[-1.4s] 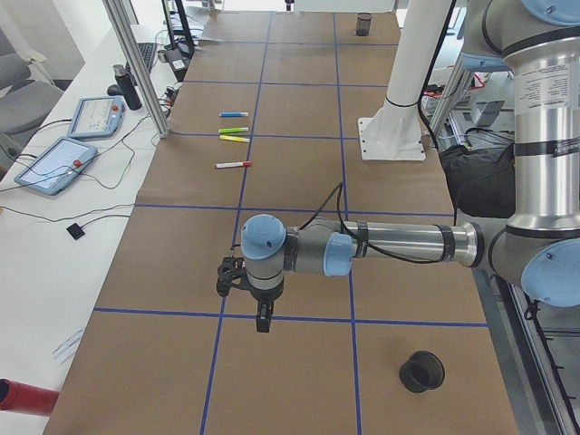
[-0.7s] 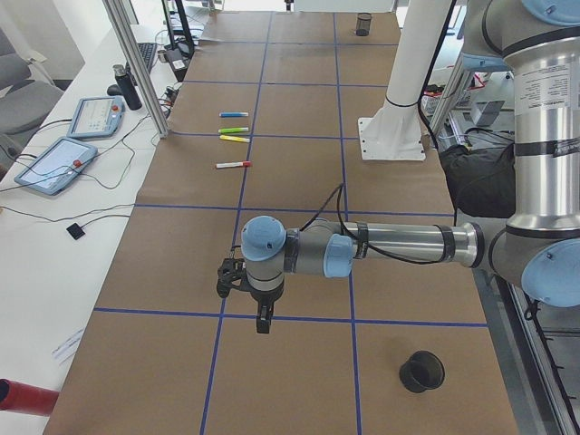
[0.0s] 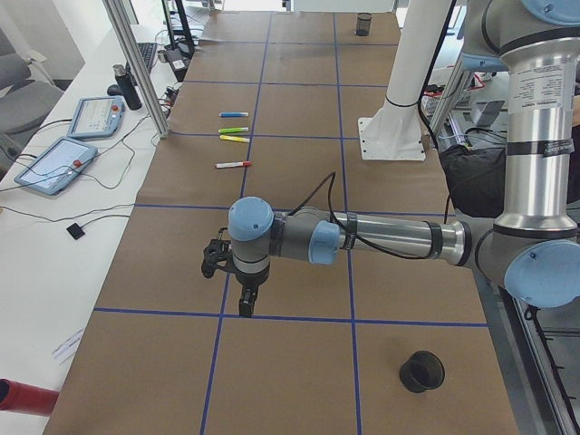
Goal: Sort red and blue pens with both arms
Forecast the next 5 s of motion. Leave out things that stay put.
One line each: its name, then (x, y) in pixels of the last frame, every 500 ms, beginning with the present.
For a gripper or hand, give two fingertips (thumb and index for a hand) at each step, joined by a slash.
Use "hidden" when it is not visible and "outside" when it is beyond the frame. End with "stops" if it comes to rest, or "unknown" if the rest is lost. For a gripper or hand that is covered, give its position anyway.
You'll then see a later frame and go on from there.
robot's left gripper: (250, 314)/(258, 283) (222, 276)/(233, 247) (210, 218)/(222, 196) (210, 183)/(219, 164) (222, 164)/(227, 148) (230, 168)/(233, 153) (234, 167)/(237, 152) (236, 169)/(238, 155) (240, 169)/(240, 159) (241, 170)/(242, 161) (242, 169)/(242, 164)
robot's right gripper: (289, 12)/(292, 6) (276, 16)/(278, 10) (267, 31)/(266, 24) (265, 40)/(264, 34) (266, 48)/(265, 41) (267, 53)/(265, 46) (266, 57)/(265, 50) stops

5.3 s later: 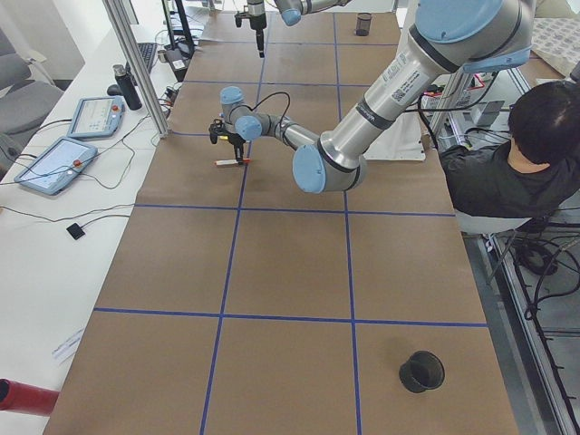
white pen with red cap: (233, 162) (224, 163) (214, 163) (205, 164) (204, 164) (204, 163) (205, 163) (205, 162) (206, 164) (206, 163) (204, 179)
hand on the right: outside outside outside outside outside outside outside (571, 134)/(560, 127) (571, 138)/(548, 136) (562, 150)/(536, 143) outside
robot's left gripper: (241, 165)/(241, 163) (231, 156)/(231, 153) (218, 159)/(218, 156) (216, 167)/(215, 164) (215, 168)/(214, 165) (215, 168)/(214, 165) (215, 167)/(215, 164) (215, 166)/(215, 163) (216, 168)/(215, 165) stops
robot's right gripper: (265, 60)/(265, 53) (258, 63)/(259, 55) (237, 75)/(238, 66) (231, 96)/(233, 86) (233, 114)/(237, 103) (238, 119)/(241, 109) (241, 121)/(243, 112) (241, 121)/(243, 113) (242, 120)/(243, 116) (241, 118)/(242, 116) (236, 107)/(236, 105)

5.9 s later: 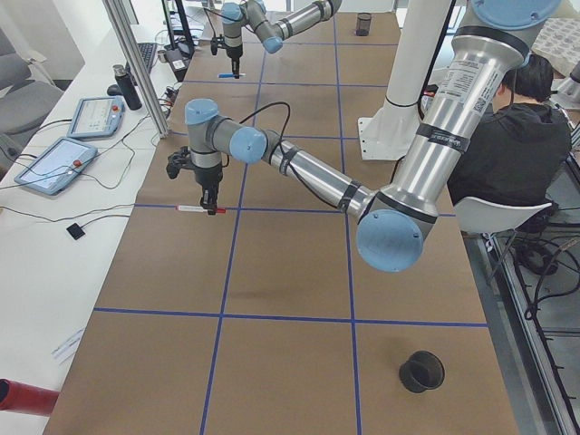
white pen with red cap: (201, 209) (236, 257) (270, 305) (310, 340) (367, 337) (415, 337) (439, 343) (442, 345) (444, 348) (440, 354) (430, 363)
blue pen: (232, 75) (244, 59) (256, 43) (265, 32) (268, 32) (271, 33) stops
robot's left gripper: (214, 238)/(216, 234) (233, 302)/(235, 296) (274, 342)/(275, 336) (323, 347)/(323, 340) (392, 342)/(389, 336) (431, 328)/(427, 322) (455, 338)/(450, 333) (458, 342)/(453, 336) (458, 343)/(453, 337) (460, 344)/(454, 339) (461, 357)/(433, 328)
robot's right gripper: (242, 73)/(242, 71) (250, 49)/(249, 46) (266, 36)/(265, 33) (276, 36)/(275, 34) (279, 36)/(278, 34) (281, 36)/(280, 35) stops

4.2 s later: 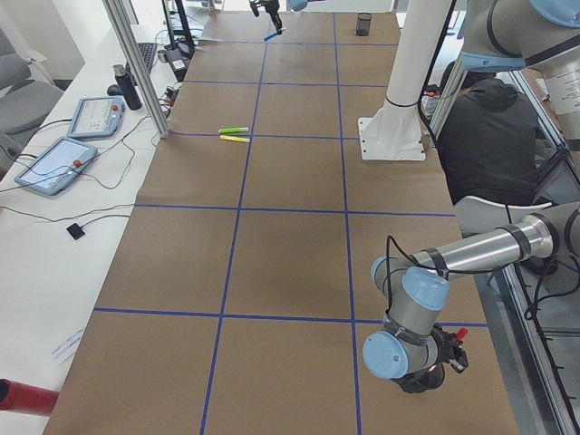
white pen with red cap: (445, 349) (435, 358) (426, 367) stops
blue pen: (275, 34) (275, 34) (276, 34) (294, 26) (313, 14) (334, 3) (347, 2) (359, 3) (366, 7) (365, 16) (364, 20)
robot's left gripper: (459, 344)/(454, 338) (465, 352)/(446, 332) (442, 356)/(417, 325) (370, 346)/(355, 312) (332, 323)/(321, 290) (323, 308)/(314, 274) (310, 299)/(306, 265) (306, 295)/(303, 261) (305, 294)/(303, 260) stops
robot's right gripper: (284, 38)/(283, 37) (284, 39)/(283, 37) (286, 38)/(285, 37) (306, 31)/(305, 30) (321, 17)/(320, 16) (342, 5)/(341, 3) (363, 2)/(362, 1) (375, 3)/(375, 2) (378, 5)/(378, 4) stops

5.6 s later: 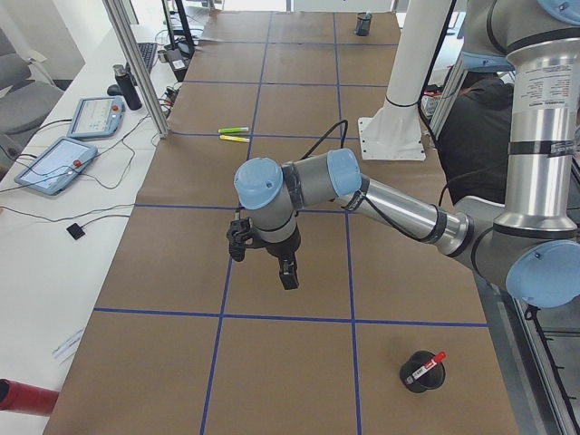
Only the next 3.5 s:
robot's left gripper: (295, 285)/(293, 252) (285, 281)/(282, 249) (262, 295)/(262, 262) (251, 317)/(253, 283) (246, 328)/(247, 293) stops
robot's right gripper: (353, 5)/outside (321, 6)/outside (294, 8)/(298, 0) (281, 7)/(284, 1) (280, 8)/(283, 3) (280, 9)/(284, 5) (281, 13)/(285, 8) (282, 16)/(286, 9)

